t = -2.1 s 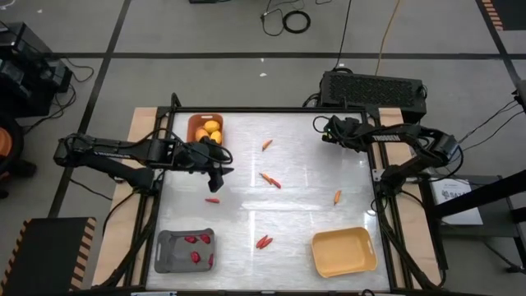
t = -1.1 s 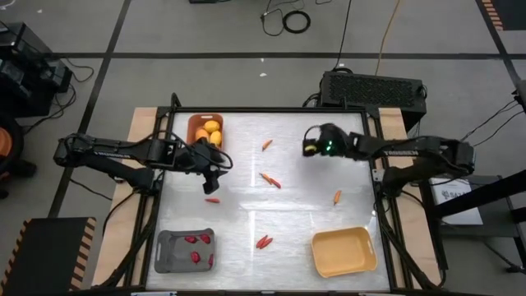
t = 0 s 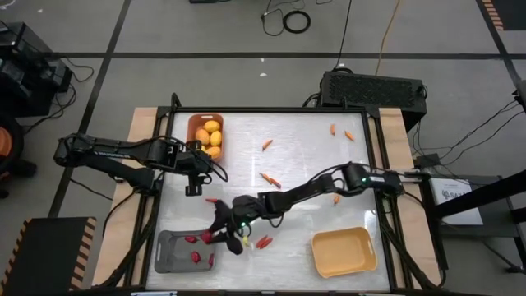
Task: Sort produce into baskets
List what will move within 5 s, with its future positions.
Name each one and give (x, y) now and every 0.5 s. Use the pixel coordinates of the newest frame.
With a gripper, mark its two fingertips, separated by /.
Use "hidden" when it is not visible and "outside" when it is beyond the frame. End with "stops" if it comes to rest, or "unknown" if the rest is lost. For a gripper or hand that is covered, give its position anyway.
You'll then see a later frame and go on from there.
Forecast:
dark red fruit: (206, 237) (203, 243) (210, 250) stops
robot's left gripper: (208, 166)/(208, 176) (208, 167)/(209, 178) (208, 167)/(209, 178) (208, 167)/(210, 178) (227, 168)/(231, 177) (262, 211)/(264, 220) (266, 240)/(266, 252) (262, 235)/(263, 246) (258, 237)/(259, 248) (256, 237)/(257, 246) (258, 238)/(258, 239)
robot's right gripper: (205, 242)/(204, 236) (201, 247)/(199, 241) (203, 248)/(199, 237) (236, 227)/(236, 217) (300, 204)/(298, 196) (321, 202)/(320, 196) (315, 215)/(315, 211) (322, 225)/(321, 223) (326, 228)/(325, 226) stops

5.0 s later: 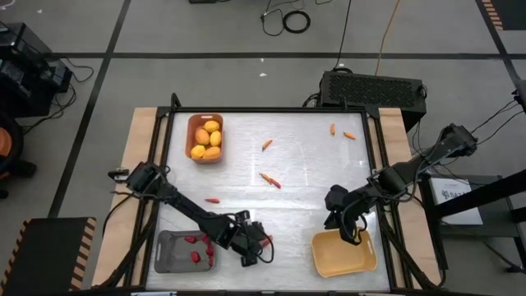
red chili pepper: (265, 240) (280, 233) (305, 234) (325, 236) stops
orange chili pepper: (266, 178) (266, 178) (266, 178) (266, 178) (266, 178) (266, 178) hidden (266, 178) (266, 178) (268, 179) (280, 191)
robot's left gripper: (258, 238)/(258, 239) (271, 229)/(271, 229) (298, 229)/(298, 229) (321, 238)/(321, 238) (324, 242)/(324, 244) (318, 235)/(318, 243) (277, 192)/(277, 200) (265, 167)/(264, 174) (265, 171)/(264, 178) (265, 175)/(264, 179) (271, 186)/(271, 187)
robot's right gripper: (325, 229)/(325, 226) (327, 228)/(326, 225) (329, 214)/(328, 211) stops

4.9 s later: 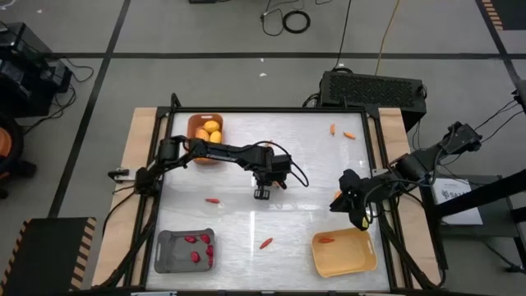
orange chili pepper: (275, 183) (303, 223) (324, 239) (328, 243) (318, 248) stops
robot's left gripper: (267, 180)/(267, 180) (291, 221)/(291, 222) (328, 241)/(327, 242) (329, 242)/(327, 246) (324, 236)/(322, 244) (292, 212)/(291, 219) (257, 199)/(257, 207) (270, 200)/(271, 208) (270, 195)/(273, 202) (270, 192)/(273, 200) (269, 199)/(270, 207)
robot's right gripper: (331, 210)/(330, 208) (329, 212)/(329, 209) (328, 216)/(328, 214) (329, 216)/(328, 214) (329, 216)/(328, 214) (330, 216)/(329, 214) (333, 188)/(334, 187) (342, 138)/(342, 138) (332, 134)/(336, 131) (328, 133)/(335, 130) (329, 132)/(330, 132)

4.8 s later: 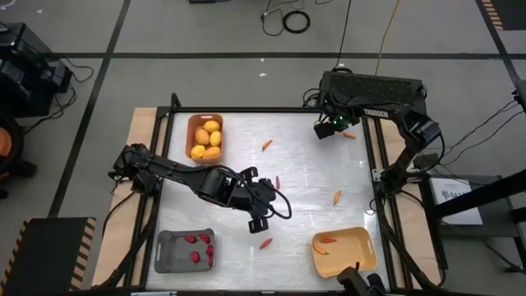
robot's left gripper: (270, 196)/(271, 204) (259, 197)/(260, 206) (237, 169)/(238, 178) (247, 172)/(247, 181) (263, 183)/(262, 192) (267, 186)/(266, 194) (268, 176)/(270, 182) (268, 179)/(269, 185) (268, 178)/(269, 185) (265, 181)/(266, 187) (263, 184)/(264, 191)
robot's right gripper: (328, 132)/(333, 130) (326, 140)/(326, 140) (313, 173)/(313, 172) (338, 241)/(338, 241) (351, 253)/(354, 253) (349, 240)/(355, 238) (340, 201)/(346, 199) (332, 196)/(340, 195) (335, 196)/(339, 195) (314, 213)/(315, 213) (319, 232)/(320, 232)

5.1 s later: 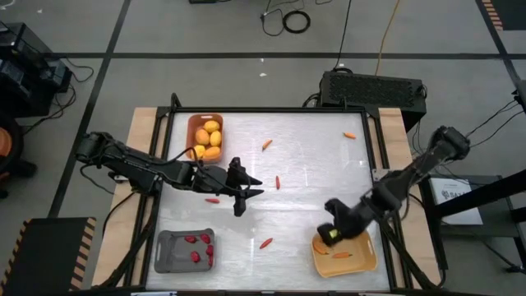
red chili pepper: (212, 200) (212, 200) hidden hidden hidden hidden hidden hidden (265, 216) stops
robot's left gripper: (263, 184)/(264, 191) (262, 185)/(265, 190) (254, 204)/(256, 209) (212, 196)/(211, 204) (207, 193)/(205, 200) (213, 195)/(211, 202) (213, 198)/(212, 202) (226, 204)/(226, 205) (263, 218)/(263, 218) stops
robot's right gripper: (324, 241)/(324, 240) (339, 250)/(342, 247) (335, 250)/(340, 244) (291, 234)/(295, 229) (279, 233)/(283, 228) (277, 234)/(281, 229) (278, 236)/(281, 230) (282, 244)/(285, 238) (279, 235)/(279, 225) (271, 218)/(271, 208) (269, 216)/(269, 207)

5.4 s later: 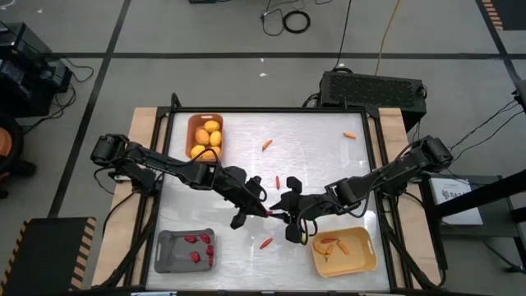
red chili pepper: (268, 214) (286, 225) (304, 237) (319, 245) (333, 251) (344, 252) stops
robot's left gripper: (268, 215)/(267, 216) (269, 214)/(268, 217) (266, 211)/(263, 221) (256, 206)/(255, 215) (255, 197)/(256, 206) (236, 204)/(237, 213) (226, 200)/(227, 210) (222, 193)/(225, 202) (221, 193)/(224, 202) (218, 196)/(221, 206) (217, 195)/(220, 205)
robot's right gripper: (269, 214)/(269, 209) (270, 214)/(270, 214) (293, 232)/(293, 232) (338, 251)/(338, 251) (339, 247)/(341, 243) (326, 237)/(330, 230) (275, 170)/(279, 166) (260, 134)/(265, 133) (263, 140)/(269, 139) (264, 148)/(269, 147) (268, 153)/(268, 153)

